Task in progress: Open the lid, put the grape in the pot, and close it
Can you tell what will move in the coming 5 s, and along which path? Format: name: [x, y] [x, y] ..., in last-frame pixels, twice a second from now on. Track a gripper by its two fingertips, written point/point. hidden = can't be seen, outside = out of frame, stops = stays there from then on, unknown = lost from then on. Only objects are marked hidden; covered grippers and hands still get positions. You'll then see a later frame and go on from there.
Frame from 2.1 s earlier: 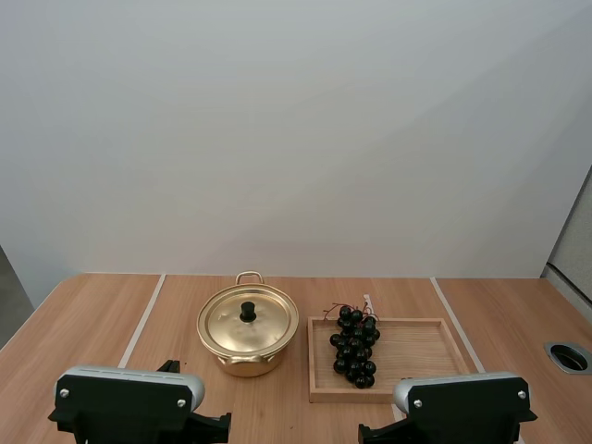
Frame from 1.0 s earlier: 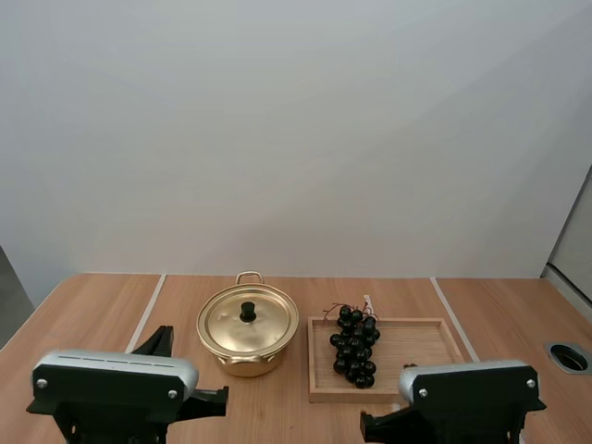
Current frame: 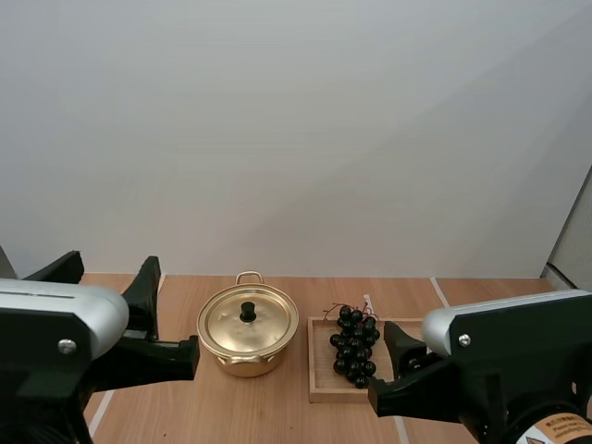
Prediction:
gold pot lid with black knob: [248, 320] [248, 320] [248, 320] [248, 320] [248, 320] [246, 318] [245, 316] [233, 222] [214, 154] [215, 160] [213, 150]
robot's left gripper: [75, 266]/[151, 272] [99, 291]/[179, 316] [180, 304]/[230, 336] [212, 290]/[247, 315] [237, 296]/[267, 317] [240, 300]/[267, 319] [248, 303]/[259, 310] [234, 190]/[248, 199] [211, 134]/[229, 148] [211, 139]/[229, 153] [211, 143]/[230, 157]
robot's right gripper: [387, 333]/[450, 325] [371, 337]/[437, 326] [358, 340]/[416, 327] [357, 338]/[414, 325] [356, 340]/[413, 328] [356, 340]/[413, 328] [355, 341]/[412, 329] [345, 332]/[392, 328] [338, 333]/[379, 331] [329, 350]/[368, 347] [337, 349]/[360, 347]

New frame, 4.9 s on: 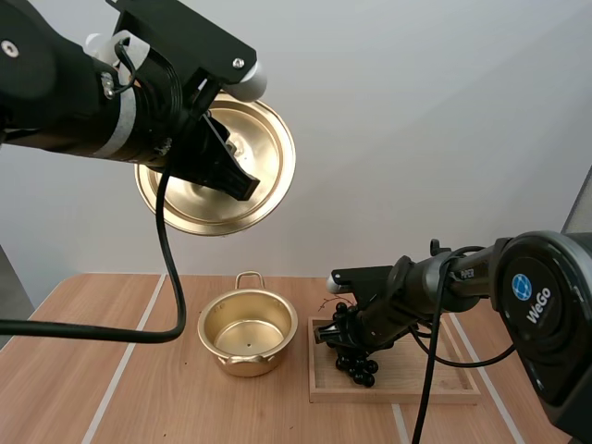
gold pot lid with black knob: [216, 164] [203, 94] [179, 14] [150, 2] [136, 4] [137, 4] [166, 84] [203, 185] [231, 267] [242, 304] [243, 316]
bunch of dark grapes: [353, 344] [357, 320] [302, 277] [249, 308] [248, 333] [246, 334] [246, 334] [246, 334] [246, 334] [246, 334] hidden
robot's left gripper: [211, 143]/[230, 157] [193, 68]/[217, 84] outside outside outside outside outside [200, 151]/[217, 163] [236, 260]/[247, 271] [247, 295]/[257, 304] [250, 303]/[259, 312]
robot's right gripper: [336, 349]/[360, 347] [347, 319]/[354, 318] [290, 260]/[296, 259] [233, 289]/[239, 287] [236, 319]/[245, 315] [220, 303]/[257, 286] [291, 312]/[291, 312] [356, 336]/[356, 336] [370, 349]/[370, 349] stops

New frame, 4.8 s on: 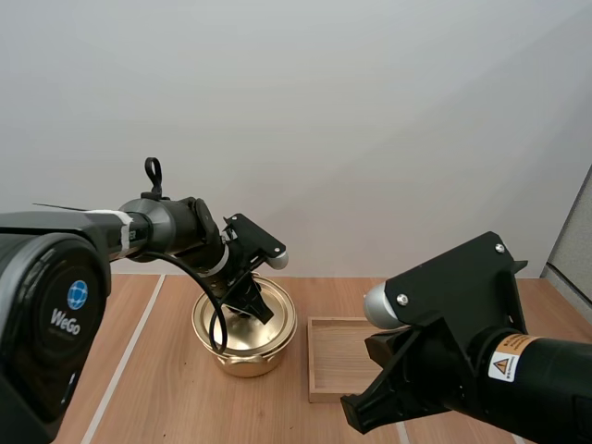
robot's left gripper: [248, 301]/[257, 311] [251, 302]/[261, 311] [245, 293]/[272, 318] [234, 240]/[269, 275] [230, 238]/[266, 275] [222, 231]/[250, 259] [195, 225]/[195, 225] [177, 261]/[177, 261] [162, 265]/[163, 265] [171, 283]/[171, 283] [182, 336]/[182, 336]
robot's right gripper: [371, 349]/[371, 349] [371, 349]/[371, 349] [371, 349]/[371, 349] [371, 350]/[371, 350] [370, 349]/[371, 349] [370, 349]/[371, 349] [370, 349]/[371, 349] [379, 306]/[379, 306] [448, 256]/[448, 256] [427, 324]/[427, 324] [421, 359]/[421, 359]

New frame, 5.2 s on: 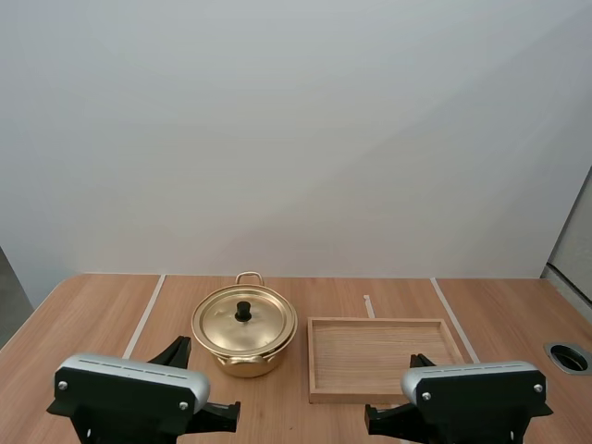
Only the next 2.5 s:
robot's left gripper: [185, 346]/[185, 346] [186, 368]/[186, 368] [184, 374]/[184, 374] stops
robot's right gripper: [420, 365]/[420, 365] [415, 387]/[416, 387] stops

